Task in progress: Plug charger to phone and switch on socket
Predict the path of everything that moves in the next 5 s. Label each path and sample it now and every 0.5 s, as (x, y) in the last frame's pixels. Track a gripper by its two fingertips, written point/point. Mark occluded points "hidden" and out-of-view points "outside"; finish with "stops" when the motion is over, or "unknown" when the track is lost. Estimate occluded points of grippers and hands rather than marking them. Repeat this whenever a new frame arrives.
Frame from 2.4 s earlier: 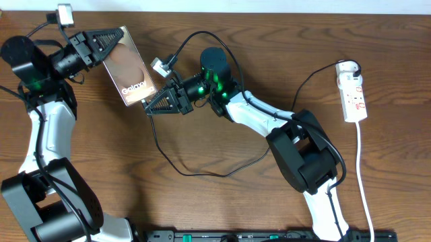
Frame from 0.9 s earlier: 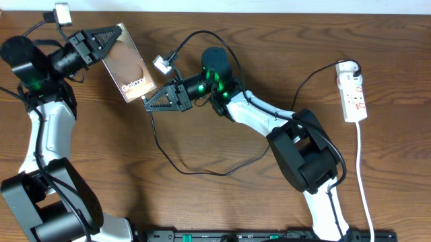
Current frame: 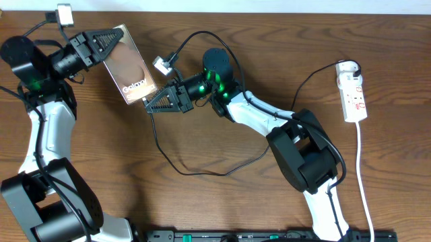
Galaxy smartphone: (130, 65) (130, 65) (130, 63) (131, 61) (119, 64) (107, 67) (123, 83) (142, 99) (153, 111) (164, 123) (168, 130)
black charging cable: (244, 127) (244, 127) (245, 126) (246, 126) (242, 125) (238, 124) (246, 133) (254, 142) (259, 149) (263, 155) (265, 158)
robot's left gripper: (122, 33)/(123, 33) (123, 33)/(123, 33) (122, 33)/(123, 33) (121, 31)/(121, 31) (95, 34)/(95, 34) (89, 38)/(89, 37) (107, 48)/(107, 48) (145, 81)/(145, 80) (163, 95)/(164, 94) (165, 103)/(165, 102) (165, 111)/(166, 110)
robot's right gripper: (147, 108)/(147, 108) (147, 105)/(147, 105) (148, 104)/(148, 104) (148, 97)/(148, 87) (151, 88)/(155, 82) (184, 73)/(199, 82) (239, 61)/(266, 68) (264, 76)/(298, 81) (268, 84)/(303, 89) stops

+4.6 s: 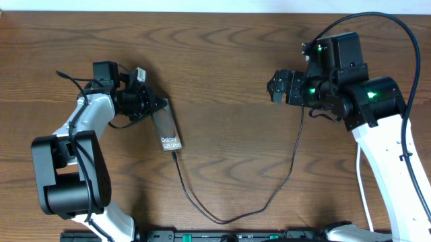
Galaxy smartphone: (166, 125) (168, 130) (170, 133) (170, 138) (171, 138) (177, 137) stops
robot's left gripper: (164, 104)/(165, 103) (165, 112)/(166, 111) (165, 113)/(166, 113) (165, 119)/(166, 119) (165, 120)/(166, 118) (162, 121)/(168, 117) (160, 122)/(173, 112) (133, 120)/(152, 105) (119, 73)/(152, 69) (112, 67)/(149, 65) (112, 67)/(149, 65)
robot's right gripper: (269, 86)/(304, 91) (269, 87)/(304, 91) (269, 87)/(304, 92) (269, 87)/(304, 92) (269, 86)/(305, 91) (270, 87)/(305, 92) (270, 87)/(305, 92) (273, 87)/(309, 92) (277, 86)/(314, 91) (278, 87)/(315, 92) (355, 50)/(387, 64)

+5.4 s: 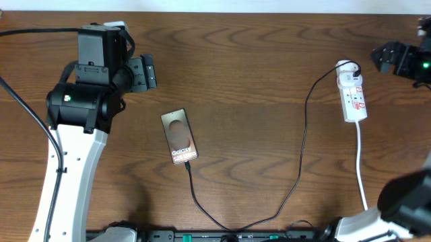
robot's right gripper: (371, 56)/(402, 63) (347, 81)/(371, 87) (344, 81)/(367, 87) (339, 78)/(362, 85) (337, 80)/(358, 88) (336, 80)/(358, 88) (334, 81)/(356, 89) (334, 81)/(356, 89) (334, 79)/(355, 90) (331, 78)/(352, 90) (338, 78)/(358, 92)

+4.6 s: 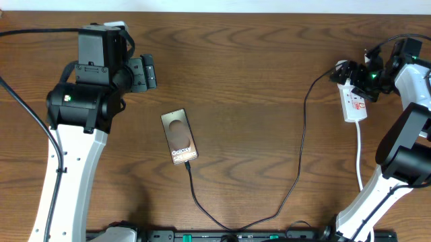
robot's right gripper: (331, 78)/(352, 90) (341, 79)/(362, 94) (342, 77)/(364, 89) (336, 76)/(358, 87) stops

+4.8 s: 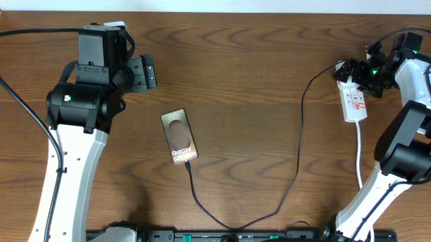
robot's left gripper: (112, 67)/(149, 65) (112, 67)/(149, 65) (112, 67)/(149, 65) (112, 67)/(149, 65) (112, 67)/(149, 65) (112, 68)/(149, 65) (88, 77)/(130, 73) (99, 110)/(140, 114) (115, 130)/(149, 133) (120, 136)/(152, 139) (120, 136)/(152, 139)
robot's right gripper: (334, 75)/(357, 87) (334, 76)/(356, 86) (358, 73)/(389, 88) (386, 59)/(424, 77) stops

